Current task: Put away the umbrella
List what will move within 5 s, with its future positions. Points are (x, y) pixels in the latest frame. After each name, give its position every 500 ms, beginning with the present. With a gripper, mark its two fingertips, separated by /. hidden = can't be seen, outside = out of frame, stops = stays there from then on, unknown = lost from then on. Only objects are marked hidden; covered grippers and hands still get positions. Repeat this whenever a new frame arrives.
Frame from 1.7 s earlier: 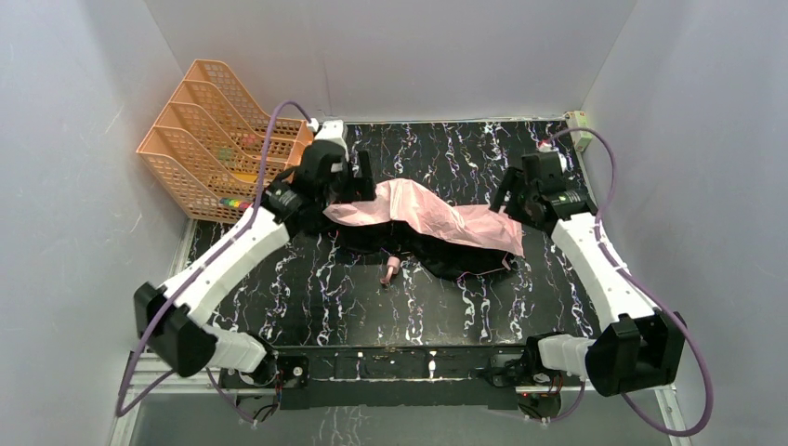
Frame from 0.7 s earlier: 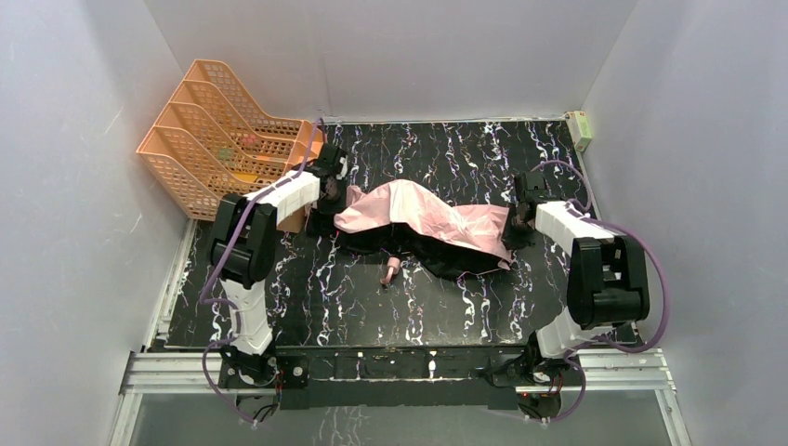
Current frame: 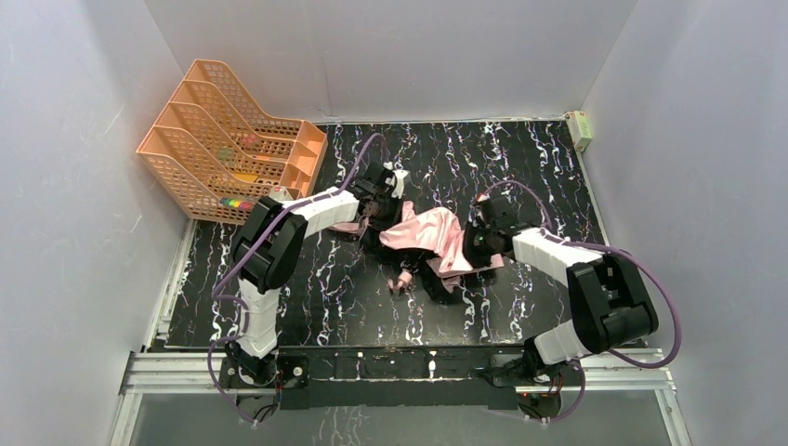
pink and black umbrella: (425, 244) (428, 251) (431, 256) (431, 256) (432, 256) (429, 259) (426, 262) stops
robot's left gripper: (401, 234)/(402, 234) (410, 233)/(411, 233) (383, 204)/(397, 207) (359, 267)/(372, 268) (368, 295)/(380, 297) (383, 269)/(395, 271) (359, 270)/(382, 273) (377, 253)/(399, 257) (398, 260)/(406, 261) (410, 239)/(410, 239) (412, 222)/(412, 222)
robot's right gripper: (452, 264)/(452, 264) (439, 266)/(444, 267) (478, 257)/(494, 259) (480, 246)/(501, 248) (462, 260)/(480, 262) (454, 275)/(471, 279) (455, 254)/(478, 255) (440, 251)/(460, 253) (442, 259)/(462, 261) stops

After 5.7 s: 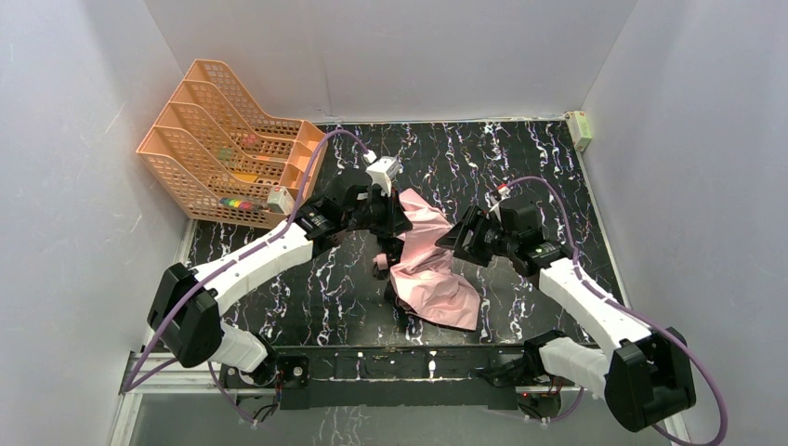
robot's left gripper: (412, 225)/(412, 225) (413, 228)/(414, 228) (422, 237)/(422, 237) (399, 239)/(419, 248) (370, 271)/(391, 268) (391, 282)/(407, 276) (403, 269)/(411, 267) (408, 270)/(409, 270) (424, 266)/(424, 266) (437, 286)/(437, 286) (431, 281)/(431, 281)
robot's right gripper: (437, 242)/(454, 252) (440, 243)/(445, 246) (445, 265)/(445, 265) (444, 269)/(444, 269) (445, 263)/(447, 264) (444, 264)/(448, 266) (444, 264)/(448, 266) (444, 263)/(449, 266) (446, 266)/(452, 269) (449, 269)/(459, 274) (451, 296)/(461, 303)

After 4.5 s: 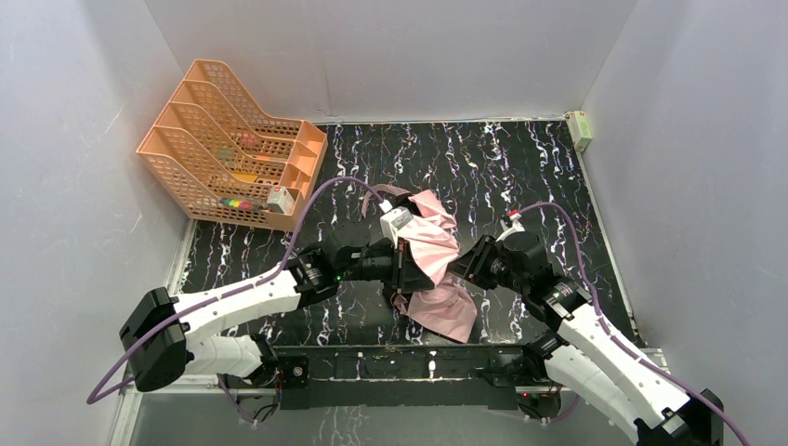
robot's left gripper: (434, 285)/(434, 285) (434, 283)/(434, 283) (425, 279)/(425, 279) (432, 281)/(432, 281) (441, 325)/(441, 325) (416, 334)/(430, 344) (417, 335)/(436, 347) (426, 343)/(434, 348) (433, 300)/(433, 300) (415, 221)/(415, 221) (413, 197)/(413, 197)
robot's right gripper: (447, 266)/(455, 270) (453, 285)/(465, 291) (438, 304)/(447, 310) (438, 283)/(449, 289) (462, 286)/(475, 292) (458, 278)/(474, 282) (455, 284)/(473, 287) (453, 284)/(472, 288) (454, 283)/(474, 286) (449, 281)/(464, 280) (429, 269)/(434, 268)

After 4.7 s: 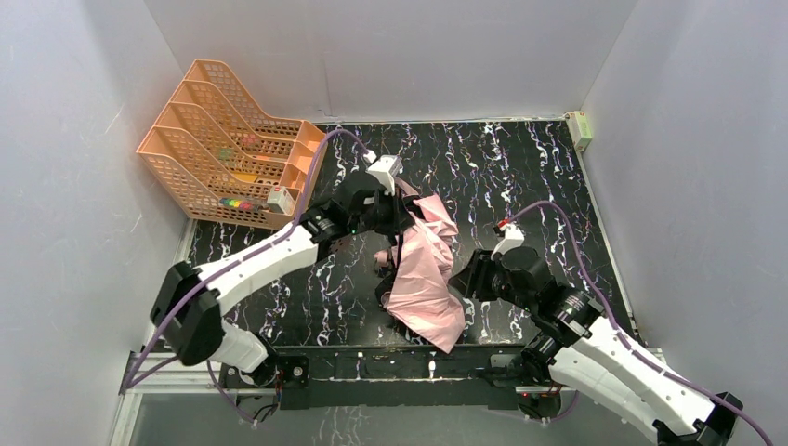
robot's left gripper: (414, 220)/(414, 220) (414, 197)/(414, 197) (416, 200)/(416, 200) (409, 201)/(417, 202) (383, 202)/(405, 203) (395, 269)/(421, 276) (425, 303)/(451, 310) (441, 299)/(464, 306) (449, 307)/(467, 316) (452, 305)/(454, 305) (451, 295)/(451, 295)
robot's right gripper: (449, 280)/(463, 280) (427, 267)/(432, 266) (418, 227)/(421, 227) (417, 225)/(418, 224) (421, 231)/(422, 231) stops

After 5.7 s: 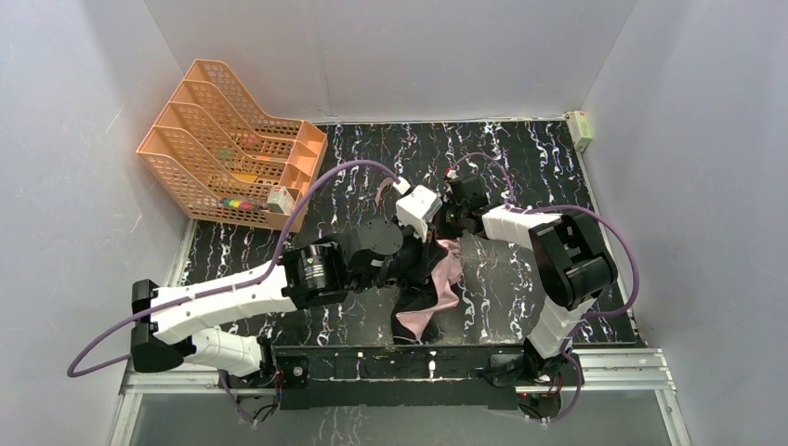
pink and black umbrella: (425, 264) (420, 260) (417, 257) (418, 255) (419, 253) (419, 253) (419, 252) stops
robot's left gripper: (448, 248)/(448, 248) (426, 203)/(426, 203) (411, 187)/(411, 187) (415, 204)/(415, 204) (418, 210)/(418, 210) (420, 218)/(420, 218) (406, 201)/(421, 201) (386, 244)/(412, 252) (387, 288)/(420, 300) (386, 291)/(404, 295) (404, 292)/(404, 292)
robot's right gripper: (427, 234)/(428, 234) (428, 237)/(429, 237) (429, 233)/(430, 233) (438, 223)/(443, 223) (429, 216)/(432, 216) (415, 235)/(416, 235) (420, 237)/(420, 237) (426, 237)/(426, 237) stops

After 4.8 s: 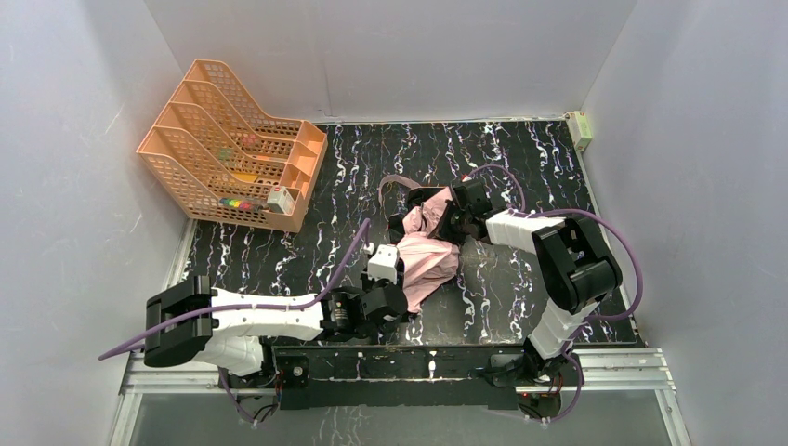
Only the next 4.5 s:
robot's left gripper: (393, 290)/(402, 293) (409, 290)/(409, 290) (446, 272)/(446, 272) (452, 273)/(452, 273) (436, 334)/(437, 335) (421, 348)/(435, 365) (392, 336)/(410, 350) (382, 275)/(414, 283) (401, 214)/(432, 216) (419, 209)/(449, 211)
robot's right gripper: (431, 238)/(431, 238) (431, 238)/(431, 238) (432, 239)/(432, 239) (432, 240)/(432, 240) (432, 240)/(432, 240) (434, 240)/(434, 240) (439, 221)/(443, 221) (442, 262)/(444, 262) (436, 307)/(437, 308) (439, 306)/(439, 306)

